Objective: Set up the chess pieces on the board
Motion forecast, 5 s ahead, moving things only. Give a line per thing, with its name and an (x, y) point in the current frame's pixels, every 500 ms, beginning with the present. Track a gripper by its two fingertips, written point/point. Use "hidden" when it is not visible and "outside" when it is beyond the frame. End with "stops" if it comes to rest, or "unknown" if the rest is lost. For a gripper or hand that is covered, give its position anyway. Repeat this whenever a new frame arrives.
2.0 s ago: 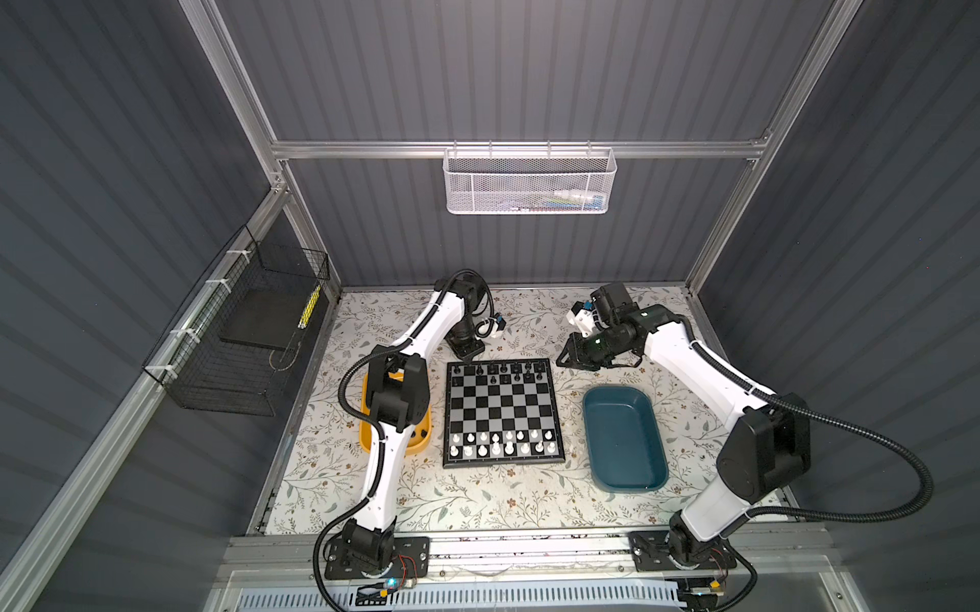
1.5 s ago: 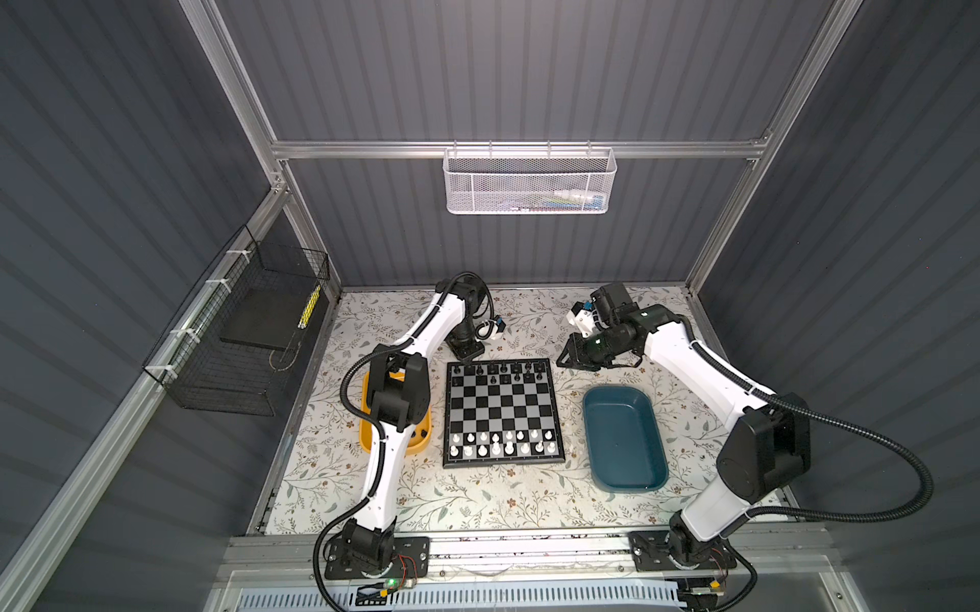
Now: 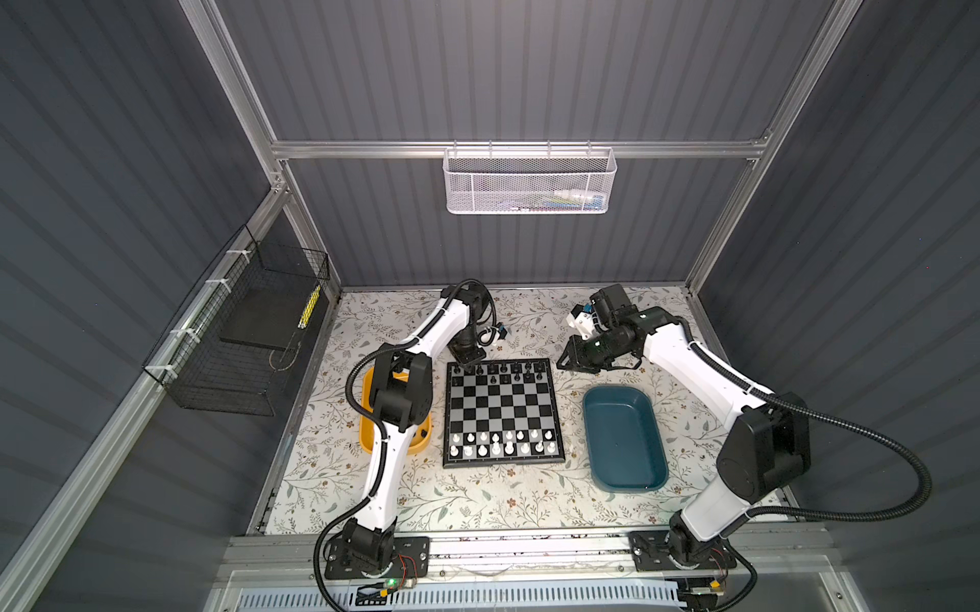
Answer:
robot's left gripper: (466, 364)/(469, 369) (464, 364)/(468, 370) (462, 363)/(466, 371) (460, 360)/(466, 368) (461, 351)/(467, 360) (444, 333)/(452, 343) (417, 345)/(431, 357) (399, 380)/(414, 391) (403, 398)/(416, 407) (402, 413)/(414, 421) (403, 422)/(415, 430)
robot's right gripper: (557, 367)/(564, 368) (557, 367)/(564, 368) (557, 367)/(564, 368) (557, 367)/(564, 368) (557, 367)/(564, 368) (553, 358)/(560, 359) (551, 351)/(558, 352) (551, 349)/(558, 351) (545, 338)/(552, 340) stops

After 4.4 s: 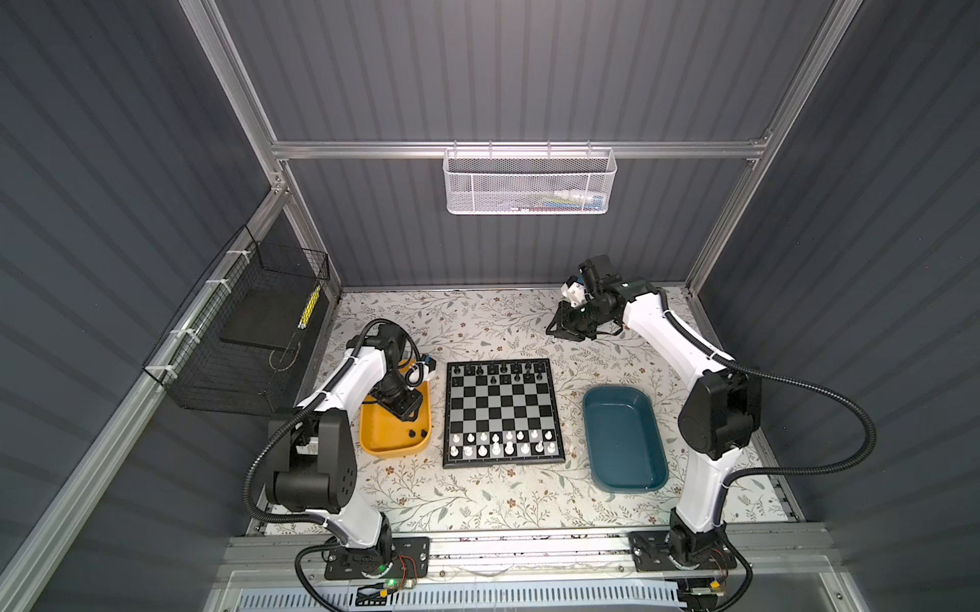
robot's left gripper: (401, 410)/(414, 419) (402, 423)/(415, 431) stops

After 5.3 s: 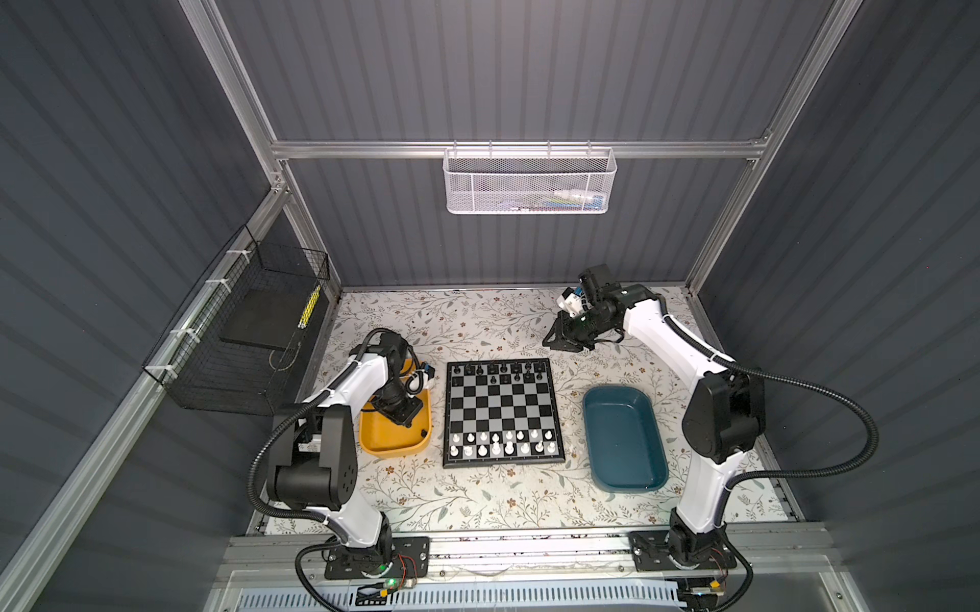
black chess pawn: (407, 425) (407, 410) (407, 395) (418, 383) (440, 372) (456, 370) (462, 373) (467, 376) stops
robot's left gripper: (405, 422)/(407, 423) (404, 410)/(407, 411) (405, 391)/(407, 393) (416, 381)/(418, 382) (437, 367)/(439, 369) (458, 368)/(460, 370) (465, 373)/(466, 375) (467, 375)/(469, 377) stops
robot's right gripper: (542, 344)/(549, 347) (542, 346)/(549, 349) (541, 346)/(547, 349) (540, 346)/(546, 349) (545, 355)/(552, 357) (550, 363)/(556, 365) (553, 365)/(559, 367) stops

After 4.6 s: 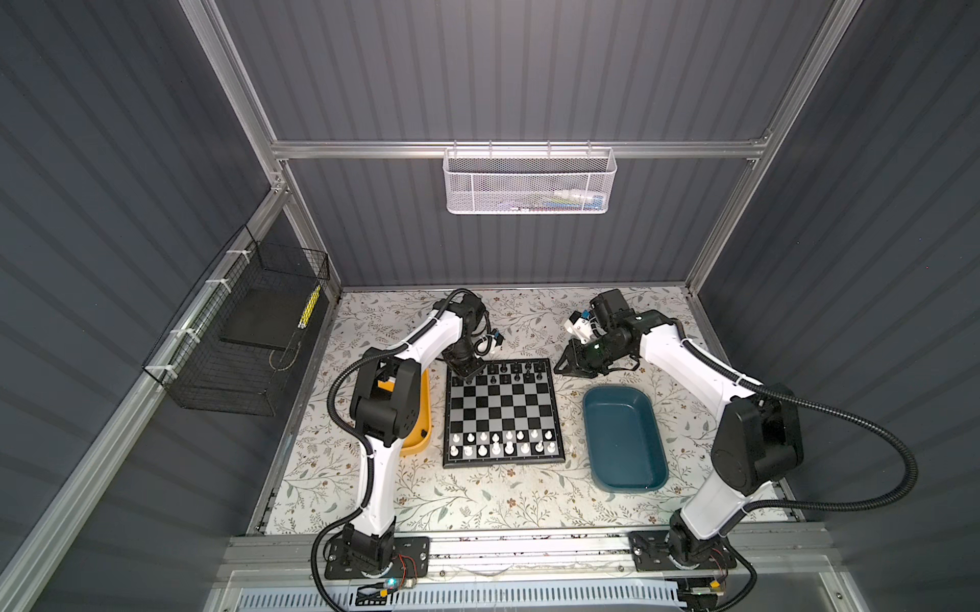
robot's left gripper: (468, 378)/(470, 380) (469, 379)/(472, 382) (469, 378)/(472, 382) (468, 378)/(472, 383) (466, 379)/(471, 385) (464, 378)/(469, 384) (460, 372)/(467, 380) (433, 377)/(443, 387) (409, 406)/(423, 417) (404, 410)/(418, 419) (408, 419)/(422, 427)
robot's right gripper: (554, 372)/(561, 373) (555, 373)/(562, 375) (555, 373)/(562, 375) (555, 373)/(562, 375) (556, 373)/(563, 375) (557, 372)/(564, 374) (557, 373)/(564, 375) (552, 364)/(559, 366) (547, 357)/(554, 360) stops

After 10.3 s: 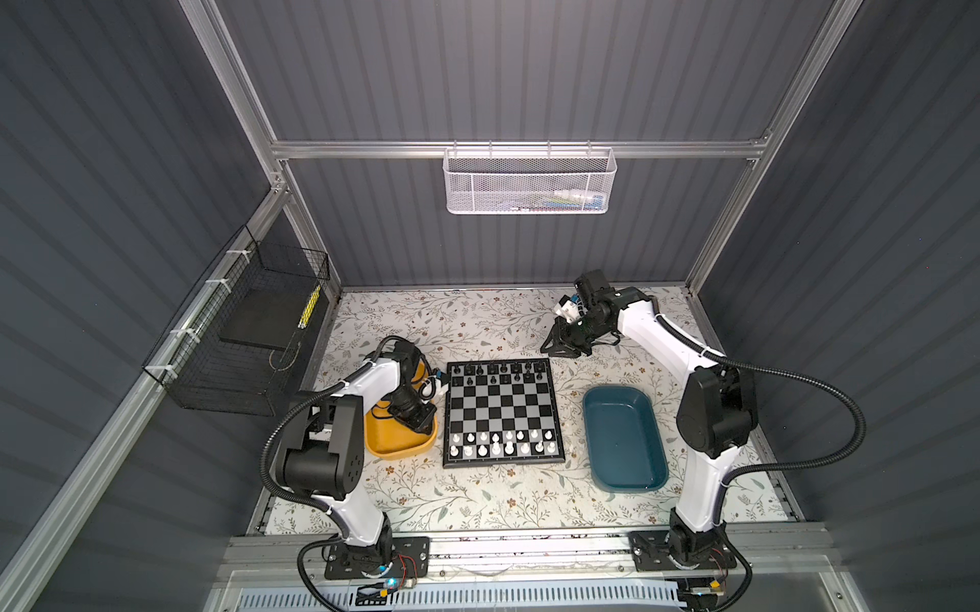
black chess pawn: (426, 433) (426, 433) (425, 431) (424, 430) (419, 420) (414, 411) (416, 398) (424, 384) (436, 371) (462, 370) (473, 373)
robot's left gripper: (423, 428)/(430, 432) (424, 429)/(429, 431) (425, 429)/(428, 430) (424, 428)/(426, 429) (420, 424)/(422, 425) (414, 410)/(416, 411) (411, 390)/(413, 391) (412, 372)/(414, 374) (439, 366)/(441, 368) (464, 366)/(465, 368) (476, 370)/(477, 372)
robot's right gripper: (540, 351)/(547, 355) (540, 350)/(547, 354) (539, 351)/(546, 354) (539, 351)/(546, 354) (538, 351)/(545, 354) (537, 351)/(544, 354) (536, 349)/(542, 351) (535, 348)/(542, 351) (536, 353)/(543, 356) (546, 354)/(553, 357) (557, 362)/(564, 364)

